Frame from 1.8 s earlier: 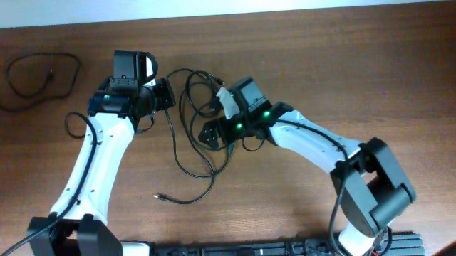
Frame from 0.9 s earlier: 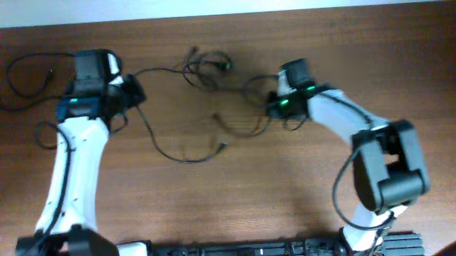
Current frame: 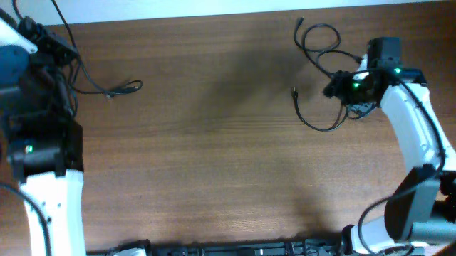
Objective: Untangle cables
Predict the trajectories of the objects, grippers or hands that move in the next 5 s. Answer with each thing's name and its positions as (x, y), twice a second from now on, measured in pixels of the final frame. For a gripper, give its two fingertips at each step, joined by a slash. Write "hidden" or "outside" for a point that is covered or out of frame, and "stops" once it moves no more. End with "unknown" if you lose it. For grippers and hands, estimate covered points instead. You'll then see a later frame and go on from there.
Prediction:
black coiled cable: (93, 77) (128, 75) (134, 81) stops
black cable with small loop: (323, 74) (318, 74) (321, 74) (321, 75) (319, 83) (301, 105) (278, 128) (278, 128) (278, 128) (278, 128) (274, 137)
robot's left gripper: (30, 25)/(30, 25) (102, 52)/(102, 52) (92, 38)/(127, 26) (165, 55)/(199, 53) (165, 55)/(199, 53) (166, 55)/(199, 53) (166, 55)/(199, 53) (167, 55)/(200, 53) (212, 98)/(247, 95) (225, 118)/(253, 103) (225, 132)/(239, 121)
robot's right gripper: (323, 92)/(343, 104) (286, 98)/(312, 104) (289, 76)/(319, 86) (306, 54)/(336, 52) (295, 52)/(318, 42) (241, 113)/(244, 111) (266, 62)/(293, 51) (286, 71)/(317, 68) (332, 91)/(378, 83) (329, 83)/(373, 77) (321, 103)/(362, 98)

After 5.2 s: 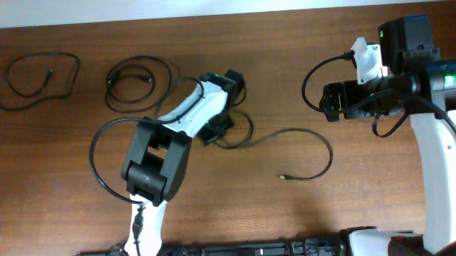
black cable with small loop: (271, 144) (273, 146) (274, 149) (271, 148) (234, 123) (96, 132) (77, 168) (41, 185) (58, 171) stops
robot's left gripper: (212, 140)/(212, 140) (199, 118)/(231, 125) (238, 137)/(253, 161) (241, 155)/(241, 155) (207, 118)/(207, 118) (58, 109)/(58, 109) outside outside (15, 162)/(17, 158) (42, 122)/(69, 97) (74, 106)/(116, 99)

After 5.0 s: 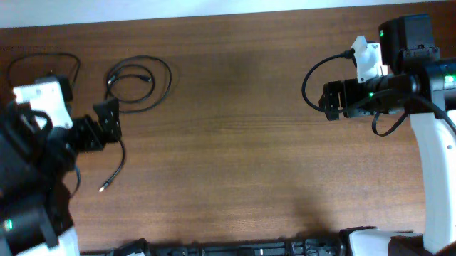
robot's left gripper: (74, 106)/(116, 99) (99, 152)/(143, 150) (114, 191)/(160, 198) (120, 198)/(165, 207) (113, 155)/(159, 164) (136, 148)/(173, 155) (132, 149)/(170, 154) stops
robot's right gripper: (321, 104)/(362, 99) (321, 104)/(362, 99) (321, 104)/(362, 99) (321, 104)/(362, 99) (321, 104)/(362, 99) (321, 104)/(362, 99) (321, 104)/(362, 99) (321, 104)/(362, 99) (321, 104)/(362, 99) (326, 77)/(369, 69) (332, 118)/(377, 105)

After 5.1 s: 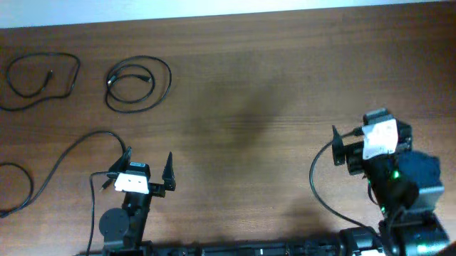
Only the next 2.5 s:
robot's right gripper: (335, 126)/(380, 113) (333, 137)/(375, 132) (329, 140)/(369, 135) (336, 137)/(374, 138) stops

